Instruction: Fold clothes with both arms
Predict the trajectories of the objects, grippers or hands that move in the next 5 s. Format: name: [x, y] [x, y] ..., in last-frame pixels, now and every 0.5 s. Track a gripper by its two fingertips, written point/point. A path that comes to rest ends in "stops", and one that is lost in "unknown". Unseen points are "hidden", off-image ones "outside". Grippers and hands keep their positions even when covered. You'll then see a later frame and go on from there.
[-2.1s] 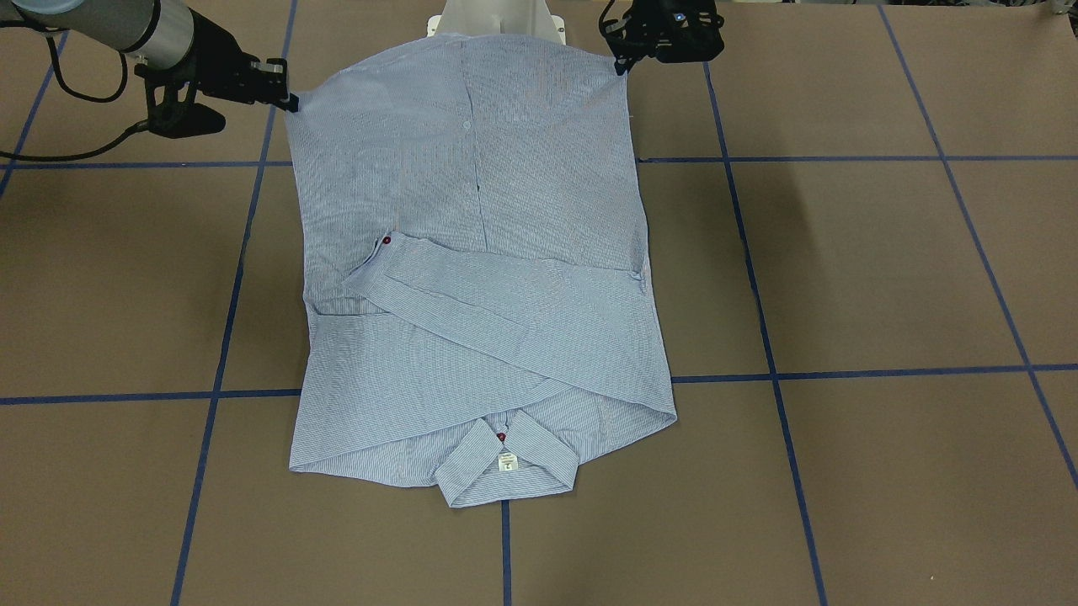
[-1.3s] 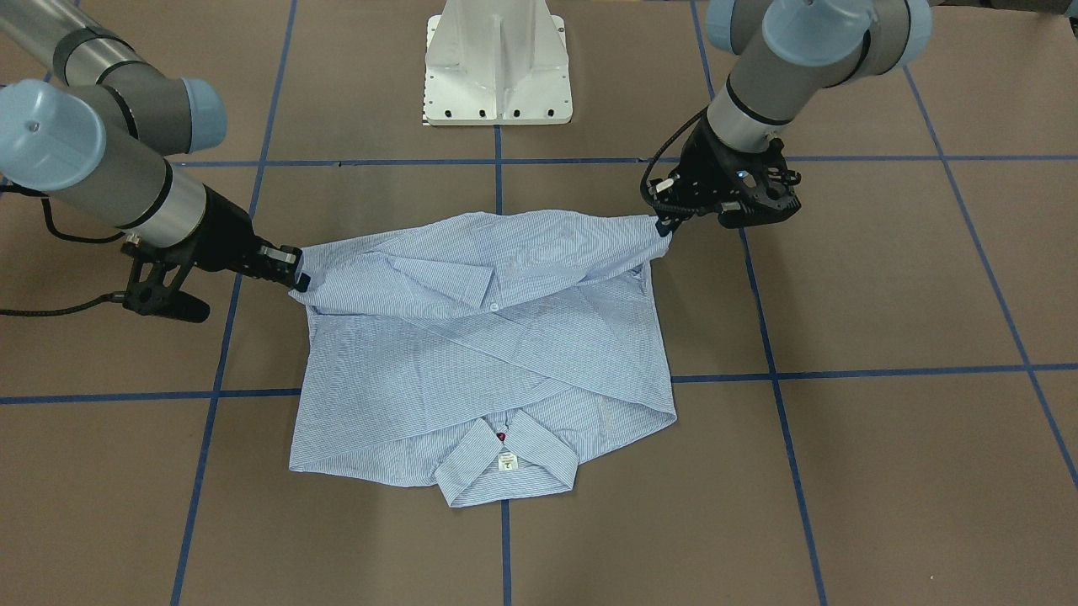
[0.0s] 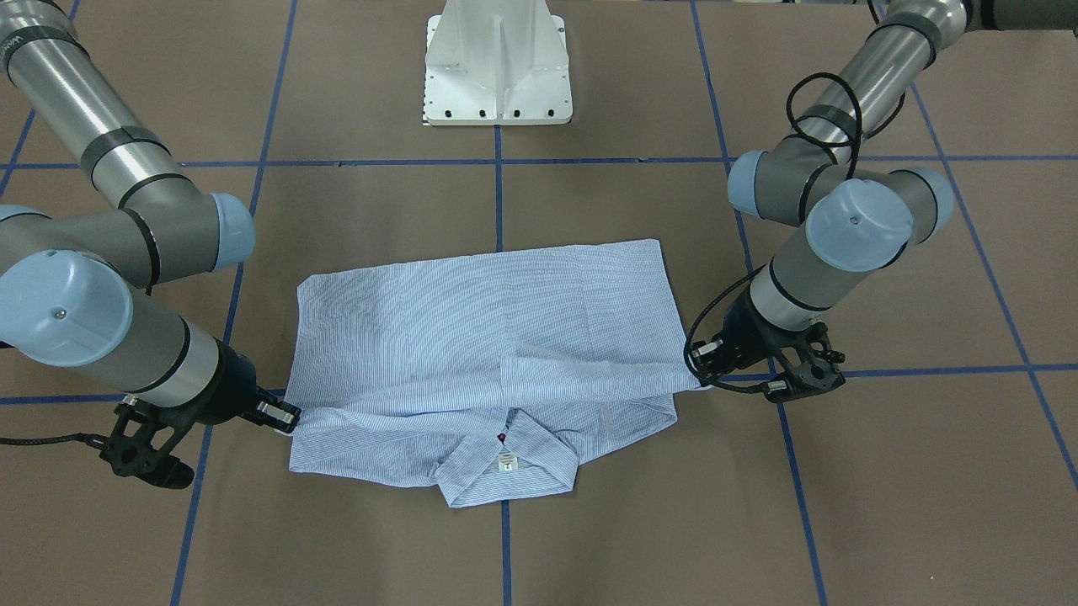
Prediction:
light blue striped shirt: [485, 365] [484, 366] [484, 367] [483, 367] [483, 367] [483, 367] [483, 367] [468, 349] [441, 318] [414, 286] [396, 249]
robot's left gripper: [704, 379]/[703, 379] [693, 391]/[692, 391] [694, 399]/[691, 399] [700, 397]/[681, 400] [719, 373]/[666, 379] [719, 360]/[663, 365] stops
robot's right gripper: [293, 423]/[292, 422] [277, 424]/[276, 424] [280, 422]/[277, 421] [298, 423]/[285, 419] [317, 395]/[267, 384] [314, 312]/[263, 304] [327, 293]/[278, 287] [329, 288]/[297, 284] [311, 275]/[310, 274] [284, 187]/[283, 187] [310, 82]/[309, 82]

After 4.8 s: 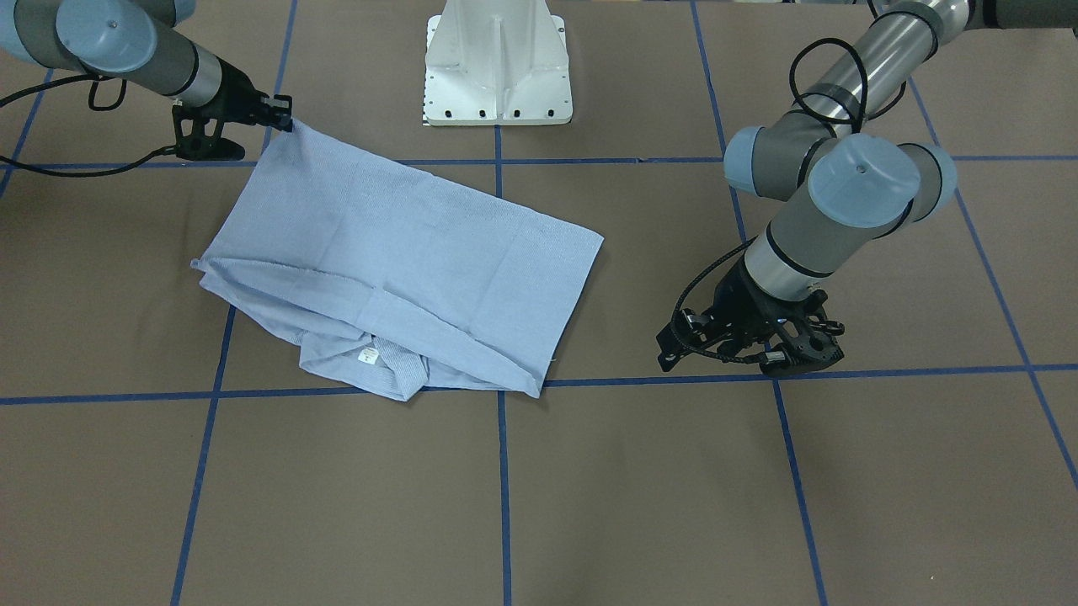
light blue striped shirt: [399, 269] [393, 227] [392, 222] [392, 222] [392, 222] [392, 222] [392, 222] [416, 235] [445, 273] [475, 321] [485, 340]
robot's left gripper: [719, 359]/[664, 366] [712, 353]/[657, 359] [657, 299]/[603, 299] [590, 242]/[542, 244] [583, 233]/[541, 238] [584, 230]/[544, 235] [571, 232]/[554, 235] [570, 244]/[570, 245] [621, 331]/[620, 332] [613, 435]/[612, 436] [593, 463]/[592, 463]
robot's right gripper: [290, 130]/[289, 130] [327, 56]/[320, 55] [379, 137]/[339, 129] [366, 188]/[321, 181] [359, 193]/[314, 188] [358, 195]/[313, 189] [356, 195]/[312, 190] [351, 197]/[306, 193] [344, 201]/[297, 200] [344, 206]/[297, 206] [348, 208]/[300, 210]

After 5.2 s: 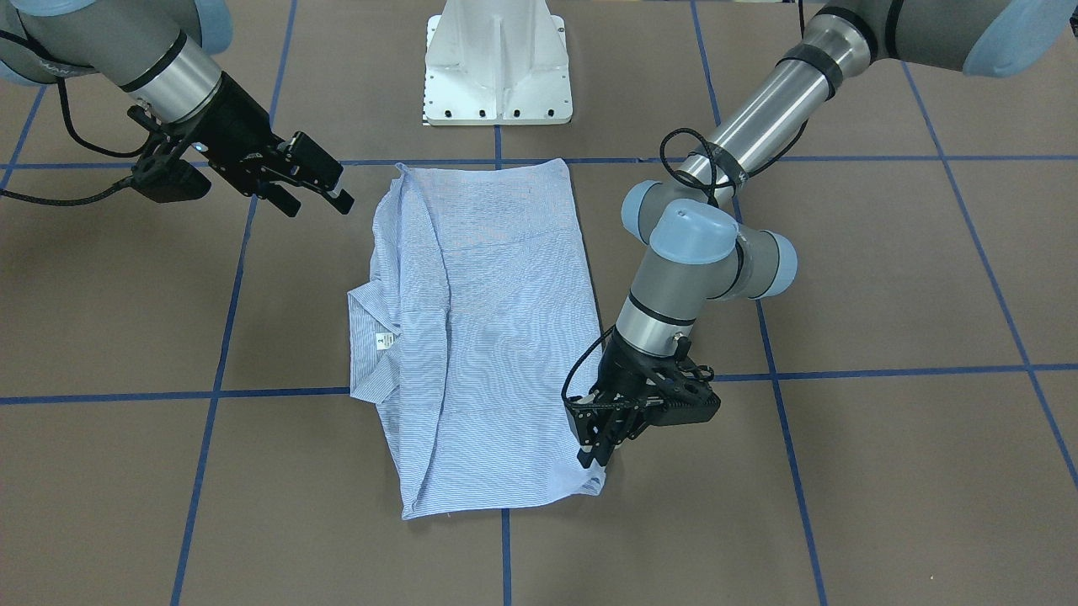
robot's left gripper: [596, 463]/[585, 464] [639, 422]/[589, 424] [692, 358]/[642, 351] [708, 335]/[660, 326] [708, 335]/[659, 326] [708, 335]/[659, 327] [708, 339]/[660, 331] [706, 338]/[658, 331] [701, 338]/[653, 330] [696, 334]/[649, 326] [651, 278]/[607, 275]
robot's right gripper: [349, 210]/[300, 214] [371, 256]/[315, 263] [426, 289]/[365, 297] [471, 329]/[410, 335] [455, 329]/[394, 332] [453, 322]/[393, 324] [438, 324]/[379, 327] [402, 329]/[341, 333] [350, 327]/[286, 332] [349, 315]/[282, 323] [374, 256]/[305, 266]

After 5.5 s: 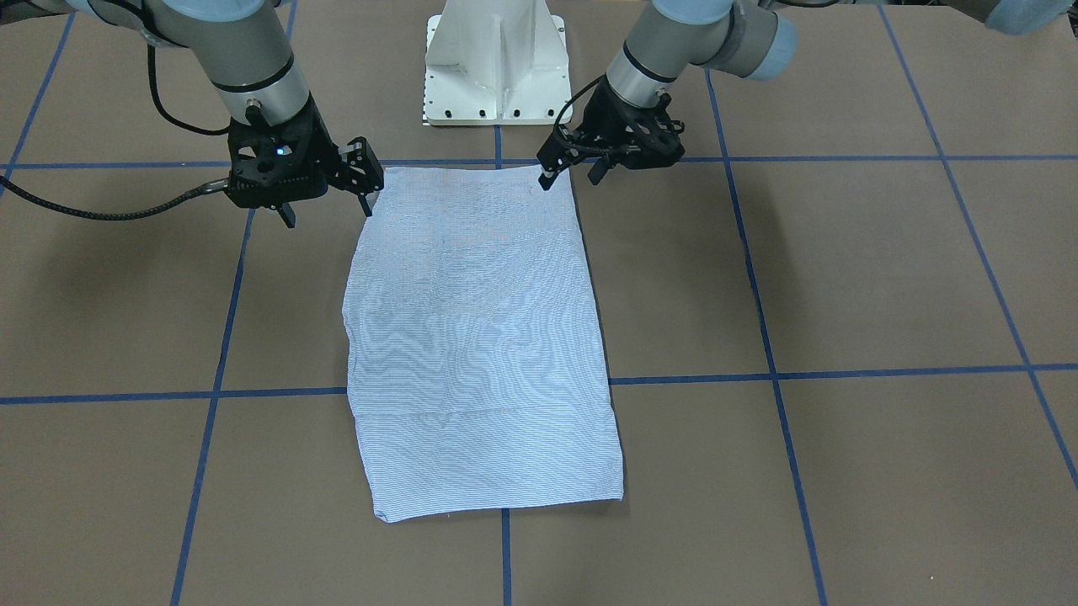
robot's left gripper: [591, 188]/[546, 192] [577, 160]/[534, 167] [577, 163]/[537, 170] [576, 170]/[543, 178] [572, 173]/[545, 179] [564, 174]/[547, 178] [551, 173]/[550, 173] stops
robot's right gripper: [368, 214]/[298, 224] [377, 192]/[312, 204] [381, 189]/[318, 200] [381, 189]/[319, 200] [380, 189]/[317, 200] [380, 190]/[317, 201] [380, 191]/[317, 201] [401, 185]/[343, 183] [420, 179]/[369, 166] [429, 183]/[385, 163] [428, 186]/[386, 163]

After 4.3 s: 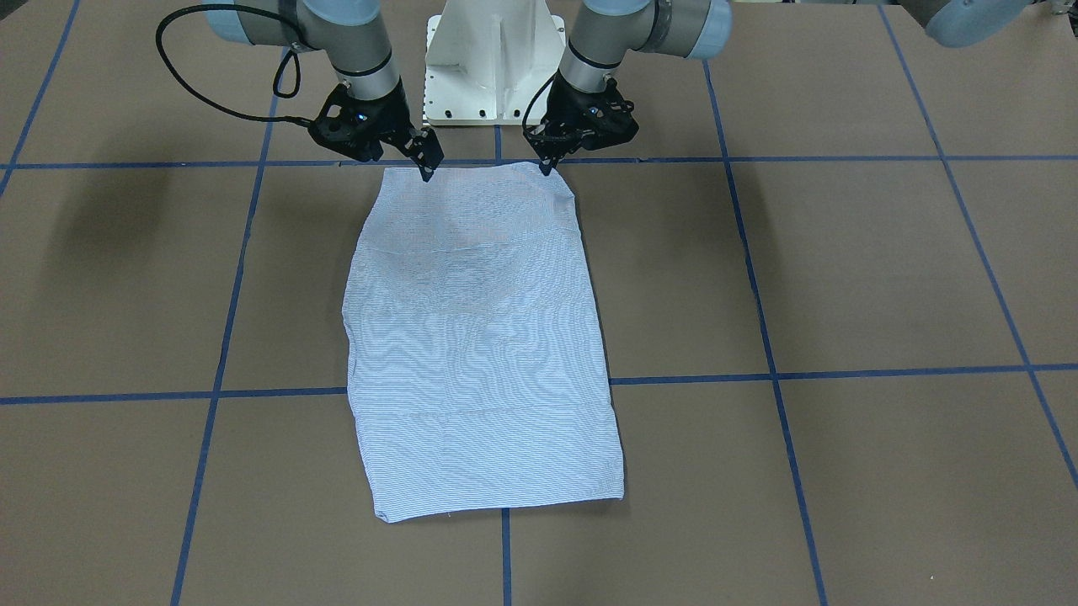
light blue striped shirt: [480, 343] [480, 343] [480, 343] [480, 343] [480, 342] [480, 340] [478, 338] [477, 337] [474, 309] [470, 270] [469, 246]
robot's left gripper: [545, 175]/[544, 175] [544, 174]/[544, 174] [543, 172]/[542, 172] [543, 171]/[543, 172] [543, 172]/[543, 172] [544, 171]/[543, 171] [543, 171]/[543, 171] [541, 167]/[541, 168] [536, 144]/[536, 144] [539, 106]/[539, 106] [539, 71]/[539, 71]
robot's right gripper: [427, 179]/[381, 160] [428, 187]/[386, 164] [428, 186]/[386, 163] [425, 189]/[384, 165] [424, 189]/[385, 167] [416, 188]/[395, 176] [409, 186]/[404, 183] [407, 184]/[405, 183] [408, 157]/[407, 157] [408, 106]/[407, 105] [409, 92]/[407, 91]

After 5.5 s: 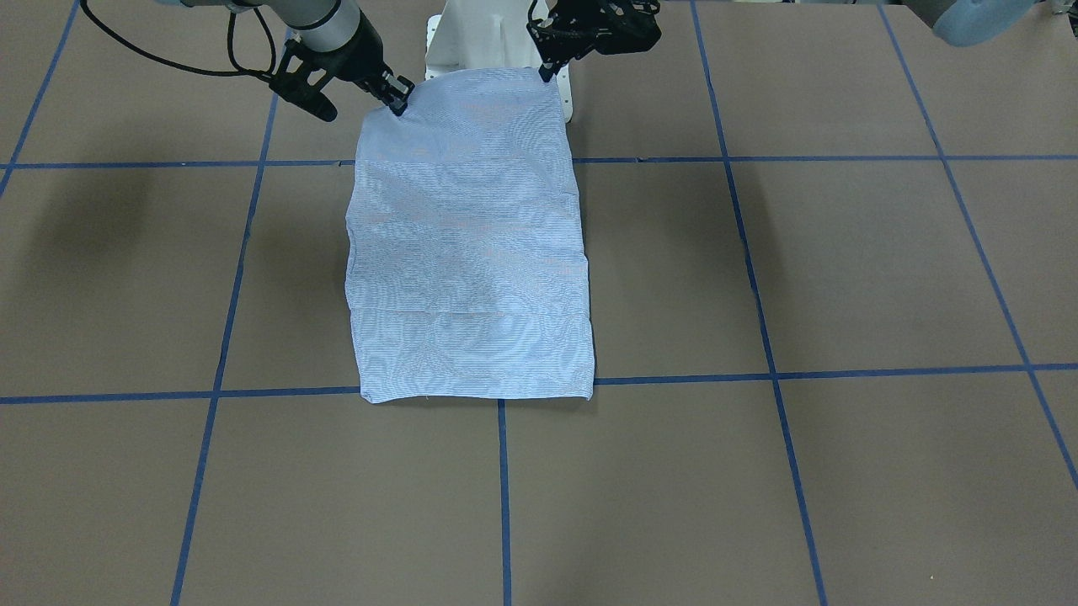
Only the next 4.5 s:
light blue striped shirt: [470, 241] [469, 283] [469, 313] [471, 316] [472, 321] [475, 328] [473, 332] [472, 336] stops
robot's left gripper: [549, 100]/[549, 100] [553, 184]/[552, 184] [564, 249]/[564, 249] [568, 277]/[568, 277] [580, 311]/[580, 311] [583, 342]/[583, 342] [581, 356]/[581, 356] [599, 362]/[578, 369] [647, 368]/[600, 386] [700, 341]/[645, 353]
robot's right gripper: [400, 140]/[398, 139] [397, 215]/[395, 214] [390, 285]/[388, 284] [415, 319]/[414, 318] [420, 350]/[418, 349] [417, 379]/[415, 378] [419, 385]/[417, 384] [412, 397]/[393, 386] [418, 401]/[365, 376] [426, 378]/[366, 363]

